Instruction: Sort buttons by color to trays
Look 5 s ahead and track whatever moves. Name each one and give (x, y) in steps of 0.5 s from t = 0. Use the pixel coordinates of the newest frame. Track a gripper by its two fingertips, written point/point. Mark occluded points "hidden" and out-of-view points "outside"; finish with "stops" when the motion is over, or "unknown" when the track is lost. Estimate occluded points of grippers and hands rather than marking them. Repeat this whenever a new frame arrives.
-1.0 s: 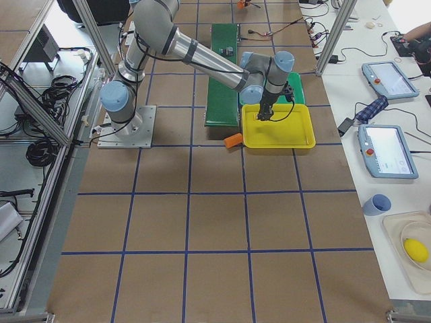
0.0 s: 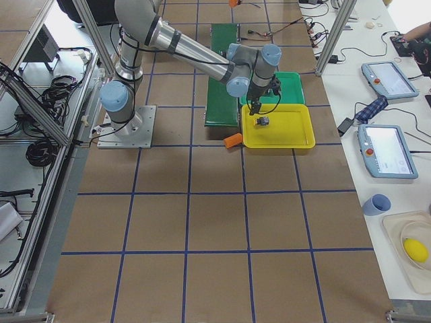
yellow push button: hidden hidden (229, 81) (234, 83) (241, 88) (253, 108) (265, 128) (269, 134) stops
green push button: hidden hidden hidden hidden hidden hidden (228, 67) (228, 70) (228, 75) (227, 80) (227, 81)
orange cylinder: (233, 2) hidden hidden hidden hidden hidden (226, 38) hidden hidden hidden hidden
robot's left gripper: (221, 10)/(227, 14) (219, 25)/(226, 28) (221, 28)/(229, 31) (221, 13)/(233, 20) outside/(232, 3) outside outside outside outside outside/(220, 2) outside/(223, 2)
robot's right gripper: (242, 93)/(245, 107) (229, 76)/(232, 88) (225, 74)/(228, 85) (225, 82)/(227, 89) (238, 87)/(239, 93) (266, 107)/(268, 113) (272, 121)/(276, 129) (266, 107)/(273, 121) (244, 86)/(249, 99) (226, 81)/(229, 93) (224, 81)/(226, 93)

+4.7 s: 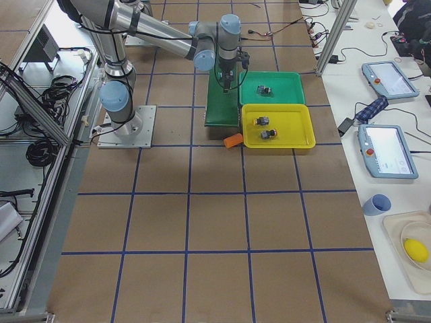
green push button: (227, 81) (227, 81) (227, 82) (227, 84) (227, 86) (240, 88) (254, 88) (264, 91) (266, 98) stops
robot's left gripper: outside/(222, 1) outside/(222, 2) outside outside outside outside outside outside outside stops
robot's right gripper: (224, 81)/(227, 93) (224, 81)/(226, 93) (225, 77)/(227, 90) (225, 78)/(227, 90) (225, 83)/(227, 94) (226, 86)/(227, 93) (245, 82)/(246, 88) (267, 86)/(269, 91) (263, 73)/(267, 86) (247, 44)/(251, 57) (230, 43)/(233, 57)

